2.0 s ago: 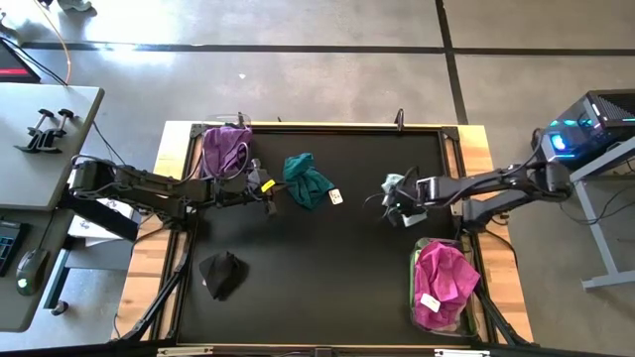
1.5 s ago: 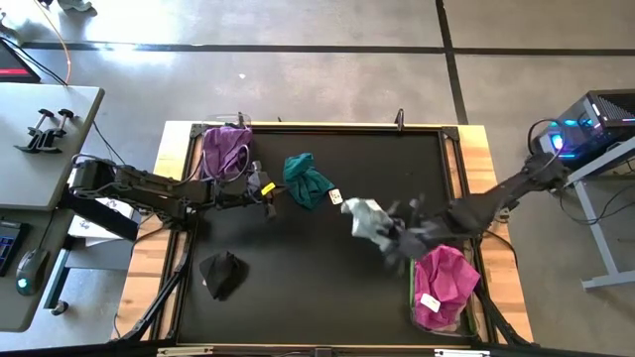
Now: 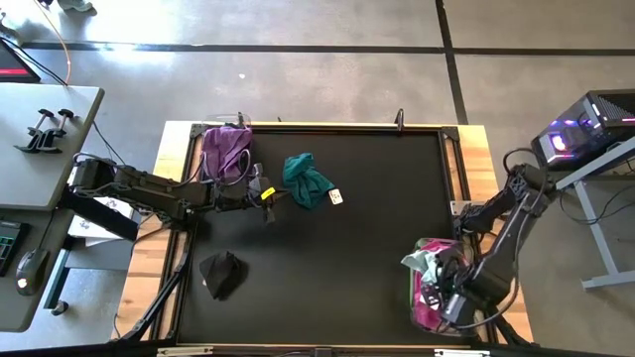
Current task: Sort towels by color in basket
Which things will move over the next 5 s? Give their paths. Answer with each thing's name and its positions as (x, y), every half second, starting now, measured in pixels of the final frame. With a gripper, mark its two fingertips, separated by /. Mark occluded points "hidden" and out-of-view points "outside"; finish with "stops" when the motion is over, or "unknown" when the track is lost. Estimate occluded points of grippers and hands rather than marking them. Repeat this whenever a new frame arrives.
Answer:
light mint towel: (429, 270) (431, 283) (437, 286) (443, 291) (446, 289) (442, 288) (438, 286) (434, 281) (430, 274) stops

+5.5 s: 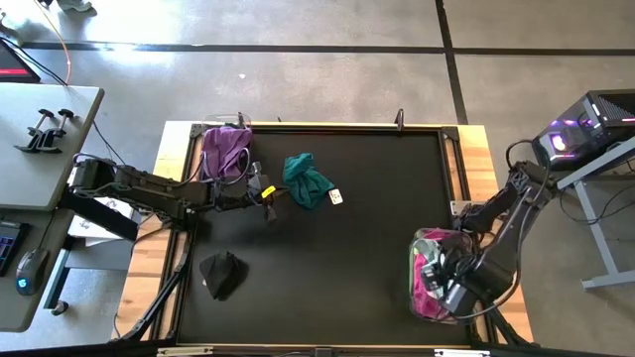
dark teal towel: (308, 181) (308, 181) (308, 181) (308, 181) (308, 181) (308, 181) (313, 183) (300, 180) (284, 175) (265, 164) (239, 144)
left gripper: (289, 189)/(289, 192) (289, 189)/(289, 192) (289, 189)/(289, 192) (291, 187)/(291, 192) (300, 176)/(301, 190) (309, 166)/(312, 187) (311, 178)/(312, 182) (294, 176)/(296, 179) (276, 177)/(278, 181) (258, 169)/(261, 172) (240, 144)/(244, 147)
right gripper: (424, 274)/(426, 270) (421, 275)/(427, 263) (419, 276)/(428, 256) (408, 273)/(420, 247) (366, 255)/(372, 235) (324, 237)/(324, 223) (316, 249)/(316, 234) (317, 248)/(317, 233) (315, 246)/(315, 232) stops

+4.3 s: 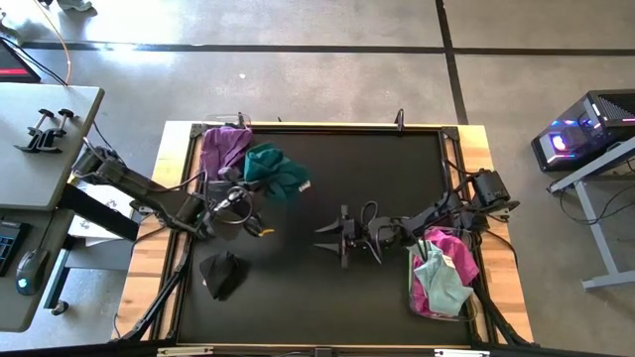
dark teal towel: (275, 172) (249, 152) (229, 137) (228, 142) (228, 145) stops
left gripper: (265, 178)/(268, 182) (247, 154)/(251, 157) (233, 135)/(237, 138) (231, 142)/(235, 145) (229, 141)/(233, 144) (231, 141)/(235, 144) (237, 141)/(241, 144) (238, 139)/(242, 142) (238, 143)/(242, 146) (235, 145)/(239, 148) (233, 149)/(236, 152)

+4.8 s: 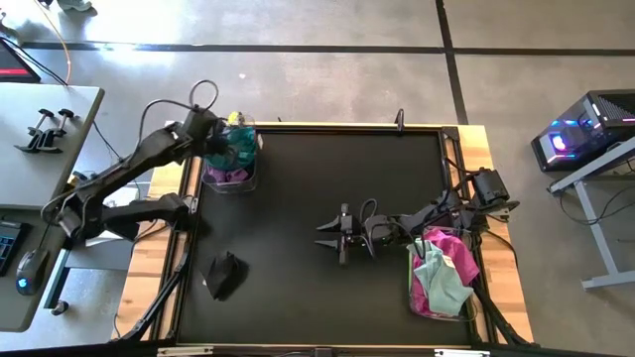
black towel: (222, 275) (222, 275) (222, 275) (222, 275) (222, 275) (222, 275) (222, 275) (222, 275) (222, 275) (233, 262) (252, 241)
left gripper: (231, 148)/(235, 151) (235, 151)/(238, 154) (238, 154)/(242, 157) (238, 152)/(242, 156) (244, 151)/(247, 155) (256, 155)/(259, 159) (248, 166)/(250, 172) (248, 204)/(244, 219) (241, 257)/(223, 273) (246, 257)/(233, 268) (257, 240)/(255, 244)

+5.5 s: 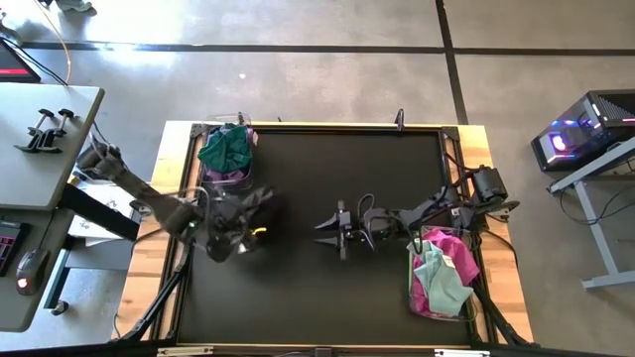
black towel: (262, 209) (245, 151) (229, 150) (226, 154) stops
left gripper: (266, 194)/(269, 198) (248, 132)/(252, 135) (233, 141)/(237, 144) (229, 151)/(233, 154) (227, 147)/(232, 150) (226, 145)/(231, 148) (228, 147)/(232, 150) (228, 146)/(232, 149) (229, 148)/(233, 151) stops

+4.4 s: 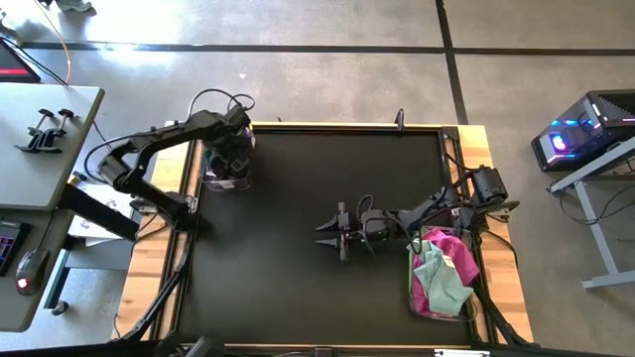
left gripper: (231, 150)/(235, 153) (232, 152)/(236, 155) (232, 153)/(236, 156) (232, 147)/(236, 150) (245, 146)/(247, 149) (266, 163)/(267, 166) (266, 164)/(267, 167) (265, 166)/(266, 169) (262, 180)/(262, 184) (256, 195)/(256, 199) (254, 204)/(254, 207)
right gripper: (315, 241)/(315, 229) (315, 241)/(315, 229) (315, 242)/(315, 229) (318, 236)/(319, 224) (365, 217)/(365, 211) (400, 212)/(400, 209) (408, 211)/(408, 208) (401, 204)/(401, 201) (398, 200)/(398, 197) stops

